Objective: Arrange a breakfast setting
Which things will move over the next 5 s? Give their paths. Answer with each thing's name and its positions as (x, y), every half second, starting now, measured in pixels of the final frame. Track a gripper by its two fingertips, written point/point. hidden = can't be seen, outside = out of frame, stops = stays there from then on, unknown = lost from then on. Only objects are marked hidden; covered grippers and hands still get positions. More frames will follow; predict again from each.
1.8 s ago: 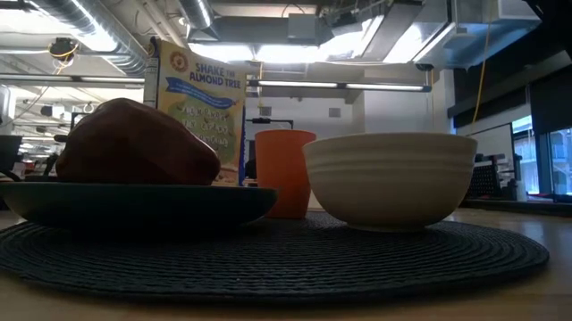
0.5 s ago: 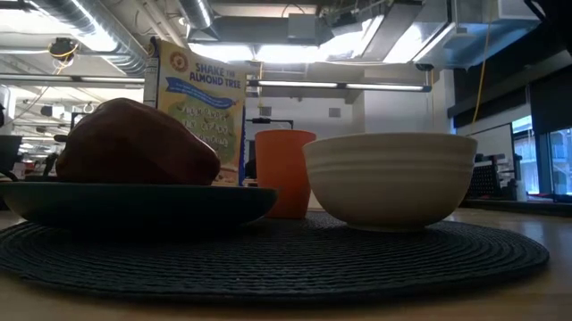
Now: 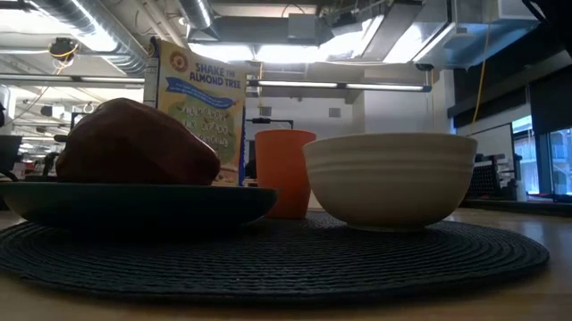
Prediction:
robot's left gripper: outside outside outside outside outside outside outside outside outside outside (191, 4)/(191, 4)

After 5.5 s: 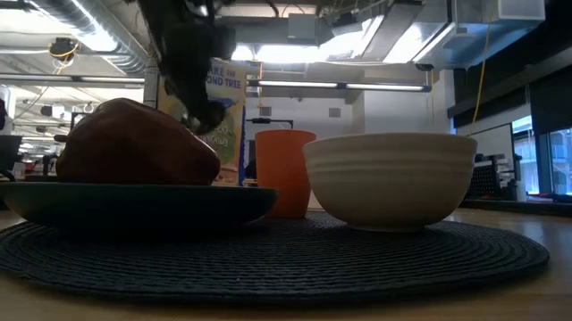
robot's left gripper: (207, 120)/(207, 120) (228, 171)/(228, 171) (224, 177)/(226, 176) (230, 121)/(233, 116) outside outside outside (165, 19)/(165, 19) (152, 22)/(152, 22) (154, 38)/(154, 38) (146, 44)/(146, 44)
robot's right gripper: outside outside outside outside outside outside outside outside outside (404, 21)/(404, 21) (429, 19)/(429, 19)

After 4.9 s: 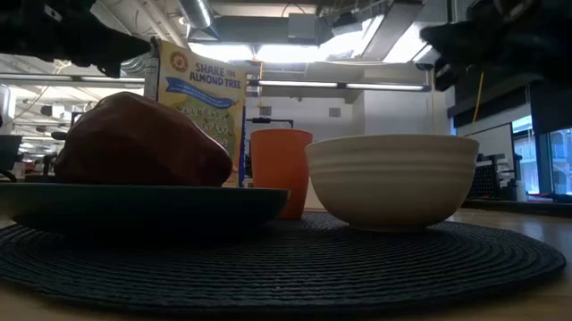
robot's left gripper: (151, 47)/(151, 47) (135, 58)/(135, 58) (137, 79)/(137, 79) (134, 74)/(134, 74) (136, 73)/(136, 73) (116, 53)/(116, 53) (118, 61)/(118, 61) (126, 67)/(126, 67) stops
robot's right gripper: (418, 32)/(418, 32) (446, 31)/(446, 31) (470, 21)/(470, 21) (453, 38)/(453, 38) (488, 10)/(488, 10) outside (490, 27)/(490, 27) (490, 27)/(490, 27) (490, 27)/(490, 27) outside outside

